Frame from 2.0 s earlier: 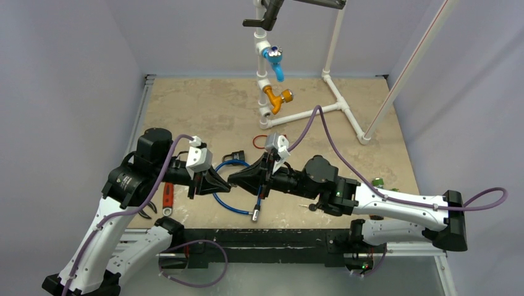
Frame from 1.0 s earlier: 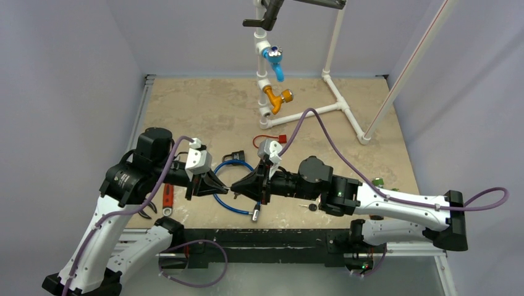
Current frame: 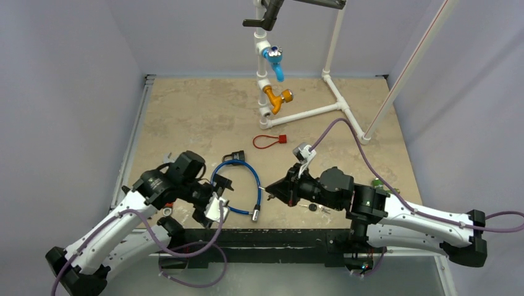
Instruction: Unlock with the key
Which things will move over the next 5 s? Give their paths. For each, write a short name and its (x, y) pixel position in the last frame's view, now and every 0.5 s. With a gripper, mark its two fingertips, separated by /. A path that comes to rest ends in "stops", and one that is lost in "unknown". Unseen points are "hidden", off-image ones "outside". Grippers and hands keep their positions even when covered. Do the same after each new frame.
blue cable lock: (237, 190) (237, 190) (237, 190) (236, 190) (234, 189) (232, 186) (209, 170) (184, 176) (190, 173) (195, 173) (195, 174)
small silver keys on a ring: (269, 192) (288, 193) (294, 191) (297, 191) (300, 190) (301, 188) (276, 169) (245, 156) (242, 167) (239, 176) (236, 174)
robot's left gripper: (232, 191)/(221, 217) (256, 184)/(242, 198) (263, 188)/(247, 203) (270, 193)/(254, 202) (265, 196)/(260, 198) (256, 188)/(256, 188) (221, 154)/(221, 154) (179, 154)/(179, 154) (191, 150)/(191, 150) (196, 150)/(197, 150) (197, 151)/(197, 152)
robot's right gripper: (267, 188)/(267, 188) (286, 188)/(286, 188) (292, 186)/(292, 186) (296, 187)/(296, 187) (301, 185)/(301, 185) (298, 184)/(298, 184) (276, 166)/(276, 166) (242, 149)/(242, 149) (241, 164)/(241, 164) (238, 172)/(238, 172) (235, 170)/(235, 170)

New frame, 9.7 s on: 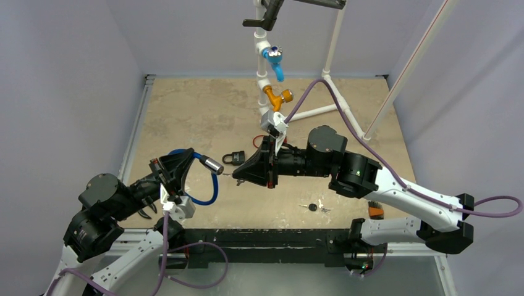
blue cable lock: (192, 176) (192, 176) (192, 176) (192, 177) (192, 177) (192, 177) (191, 177) (191, 177) (188, 176) (185, 178) (192, 188)
robot's left gripper: (195, 153)/(195, 153) (194, 153)/(195, 153) (194, 154)/(194, 154) (195, 154)/(195, 154) (194, 154)/(194, 154) (194, 154)/(194, 154) (194, 155)/(195, 156) (193, 155)/(193, 155) (192, 156)/(192, 156) (188, 155)/(188, 155) (197, 166)/(197, 166)
robot's right gripper: (234, 174)/(234, 174) (235, 173)/(235, 173) (235, 172)/(235, 172) (235, 171)/(235, 171) (234, 169)/(234, 169) (234, 171)/(234, 171) (234, 171)/(234, 171) (233, 169)/(233, 169) (231, 165)/(231, 165) (222, 168)/(222, 168) (225, 174)/(230, 161)

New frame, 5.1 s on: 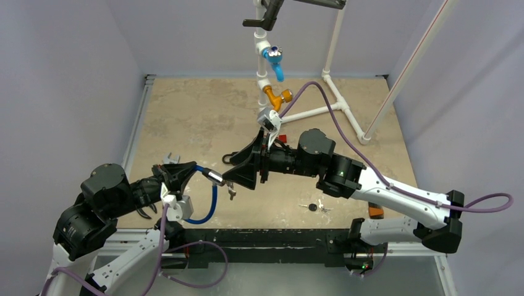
blue cable lock: (193, 191) (192, 191) (197, 195) (219, 197) (224, 195) (221, 191) (218, 191) (217, 192) stops
small silver keys on a ring: (230, 189) (228, 184) (233, 186) hidden hidden (238, 166) (237, 166) (234, 165) (233, 165) (234, 168) (235, 171)
robot's left gripper: (197, 167)/(197, 167) (196, 166)/(196, 167) (198, 169)/(199, 176) (213, 170)/(215, 203) (225, 184)/(225, 186) (221, 182)/(221, 183) (218, 181)/(218, 183) stops
robot's right gripper: (225, 175)/(230, 162) (217, 184)/(222, 170) (221, 182)/(223, 178) (228, 182)/(229, 178) (230, 178)/(231, 174) (236, 173)/(244, 158) (256, 142)/(256, 142) (238, 154)/(238, 154) (235, 155)/(235, 155) (255, 146)/(263, 138) (235, 167)/(240, 157)

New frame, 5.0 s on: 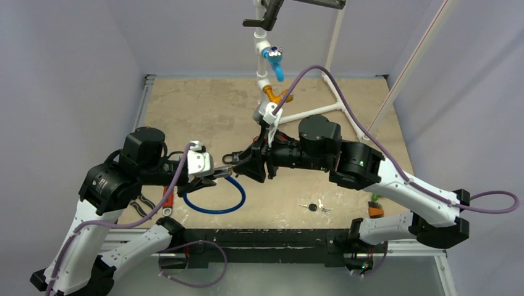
blue cable lock: (214, 190) (211, 189) (202, 179) (202, 169) (207, 167) (211, 171) (216, 170) (219, 173) (218, 168) (217, 173) (214, 178)
small silver keys on a ring: (235, 172) (237, 172) (236, 166) (235, 164) (235, 172) (231, 167) (227, 154) (217, 142) (217, 118) (220, 123) (218, 132)
robot's left gripper: (216, 181)/(216, 183) (214, 179)/(215, 181) (208, 170)/(208, 172) (206, 154)/(207, 156) (210, 155)/(210, 157) (211, 160)/(211, 162) (212, 155)/(213, 157) (211, 149)/(211, 151) (206, 138)/(207, 140) (205, 146)/(206, 147) (198, 150)/(200, 151)
robot's right gripper: (234, 168)/(239, 159) (232, 167)/(232, 167) (233, 160)/(233, 160) (234, 155)/(234, 155) (232, 152)/(233, 153) (254, 136)/(258, 134) (247, 184)/(250, 164) (245, 176)/(245, 175) (248, 178)/(248, 177) (245, 195)/(246, 194) (241, 204)/(250, 198)

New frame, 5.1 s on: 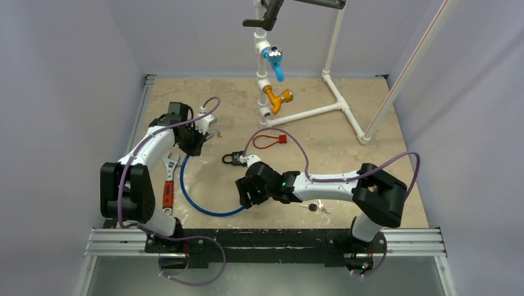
blue cable lock: (213, 179) (221, 188) stops
key bunch with black-headed key: (315, 208) (315, 208) (315, 208) (315, 208) (313, 207) (307, 197) stops
robot's left gripper: (199, 153)/(200, 154) (197, 150)/(202, 153) (189, 132)/(203, 141) (191, 135)/(204, 145) (191, 135)/(205, 145) (191, 136)/(204, 145) (199, 141)/(209, 153) (205, 147)/(214, 160) (206, 149)/(215, 161) (206, 149)/(214, 162) (210, 156)/(214, 173)
robot's right gripper: (242, 201)/(253, 195) (275, 175)/(293, 173) (305, 201)/(319, 204) (313, 204)/(327, 209) (315, 203)/(321, 205) (309, 194)/(309, 194) (299, 173)/(299, 173) (309, 190)/(317, 193) (313, 198)/(318, 200) (313, 196)/(313, 196) (301, 173)/(301, 173)

